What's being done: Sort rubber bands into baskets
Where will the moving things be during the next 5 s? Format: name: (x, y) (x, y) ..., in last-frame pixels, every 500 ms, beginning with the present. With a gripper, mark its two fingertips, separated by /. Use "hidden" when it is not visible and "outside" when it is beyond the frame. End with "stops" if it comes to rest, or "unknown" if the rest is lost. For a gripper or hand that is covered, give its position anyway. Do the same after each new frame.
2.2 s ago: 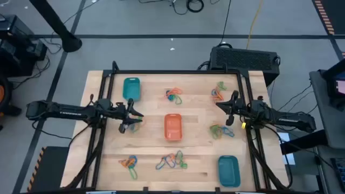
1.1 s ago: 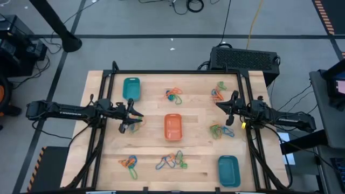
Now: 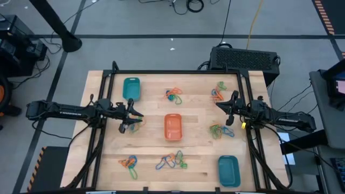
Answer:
robot's left gripper: (144, 117)/(142, 121) (144, 117)/(142, 121) (144, 117)/(142, 121) (144, 117)/(142, 121) (144, 117)/(142, 121) (144, 117)/(142, 121) (144, 117)/(142, 121) (143, 113)/(142, 117) (146, 104)/(146, 107) (154, 103)/(154, 107) (160, 119)/(160, 124)
robot's right gripper: (215, 104)/(216, 104) (215, 104)/(216, 104) (215, 104)/(216, 104) (215, 104)/(216, 104) (215, 104)/(216, 104) (215, 104)/(216, 104) (215, 104)/(216, 104) (216, 104)/(216, 104) (217, 105)/(217, 105) (211, 102)/(211, 101) (202, 112)/(202, 110)

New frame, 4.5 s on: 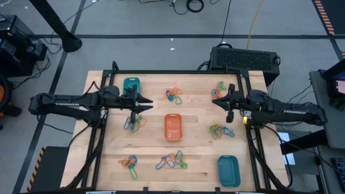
robot's left gripper: (154, 103)/(154, 107) (160, 119)/(160, 124) (168, 129)/(168, 135) (166, 132)/(165, 137) (160, 125)/(159, 130) (159, 126)/(159, 131) (159, 126)/(159, 131) (159, 126)/(159, 131) (159, 126)/(159, 131) (159, 126)/(158, 132) (162, 127)/(161, 132)
robot's right gripper: (211, 102)/(211, 101) (202, 112)/(202, 110) (211, 131)/(211, 129) (223, 131)/(224, 129) (230, 131)/(231, 129) (230, 130)/(231, 128) (231, 130)/(231, 129) (233, 124)/(233, 124) (233, 130)/(233, 130) (230, 154)/(230, 154) (236, 169)/(236, 169)

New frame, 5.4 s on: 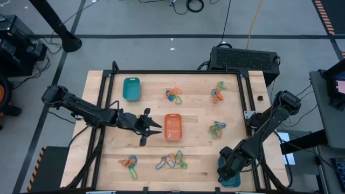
robot's left gripper: (162, 128)/(161, 132) (161, 128)/(160, 133) (158, 131)/(157, 135) stops
robot's right gripper: (232, 173)/(233, 172) (234, 171)/(237, 169) (215, 165)/(216, 162) (187, 164)/(185, 161) (169, 169)/(168, 165) (169, 172)/(166, 167) (173, 169)/(172, 164) (175, 168)/(175, 168) (181, 179)/(181, 179) (210, 176)/(210, 176) (229, 173)/(229, 173)

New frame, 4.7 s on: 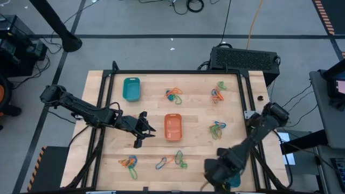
robot's left gripper: (156, 131)/(155, 136) (156, 131)/(156, 136) (156, 131)/(156, 136) (156, 131)/(156, 136) (155, 125)/(155, 129) (146, 116)/(147, 120) (152, 114)/(153, 118) (157, 116)/(158, 121) stops
robot's right gripper: (221, 175)/(221, 175) (230, 171)/(230, 171) (231, 171)/(231, 169) (231, 171)/(231, 168) (208, 157)/(207, 156) (195, 133)/(195, 132) (200, 101)/(200, 101) (207, 89)/(208, 89) (210, 94)/(212, 92) (212, 97)/(215, 96) (212, 96)/(213, 96)

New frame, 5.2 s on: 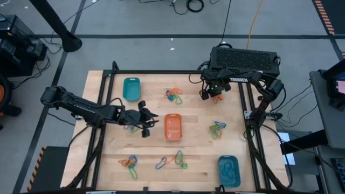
blue rubber band: hidden (213, 95) (213, 95) hidden hidden (226, 172) hidden hidden (229, 170) stops
robot's left gripper: (158, 116)/(159, 121) (162, 116)/(162, 121) (162, 118)/(162, 123) (162, 119)/(162, 123) (162, 119)/(162, 124) (162, 120)/(162, 125) (162, 121)/(162, 126) (162, 121)/(162, 126) (161, 122)/(161, 127) (151, 120)/(152, 124) (137, 115)/(139, 118)
robot's right gripper: (212, 96)/(213, 96) (210, 89)/(210, 89) (207, 93)/(207, 93) (203, 115)/(203, 115) (211, 149)/(211, 149) (222, 167)/(222, 167) (228, 167)/(228, 167) (229, 169)/(232, 167) (224, 174)/(228, 171) (205, 158)/(207, 154) (177, 135)/(177, 130)

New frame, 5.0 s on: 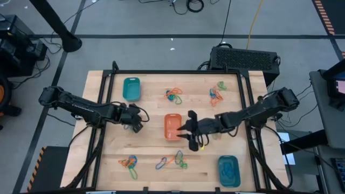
blue rubber band: (132, 124) hidden hidden hidden hidden (158, 126) (162, 127) (163, 128) (163, 128) (172, 130) (199, 158)
robot's left gripper: (137, 115)/(139, 118) (133, 118)/(136, 120) (134, 117)/(136, 120) (137, 118)/(137, 118) (148, 116)/(148, 116) (162, 122)/(162, 122) (166, 125)/(166, 125) (166, 125)/(166, 125) (166, 124)/(166, 125) (161, 125)/(162, 130) (141, 127)/(143, 131)
robot's right gripper: (177, 135)/(177, 130) (175, 132)/(175, 127) (176, 132)/(176, 127) (176, 130)/(177, 125) (174, 130)/(175, 125) (167, 125)/(167, 120) (166, 127)/(167, 121) (167, 126)/(167, 122) (167, 124)/(167, 124) (175, 129)/(175, 129) (200, 156)/(200, 156)

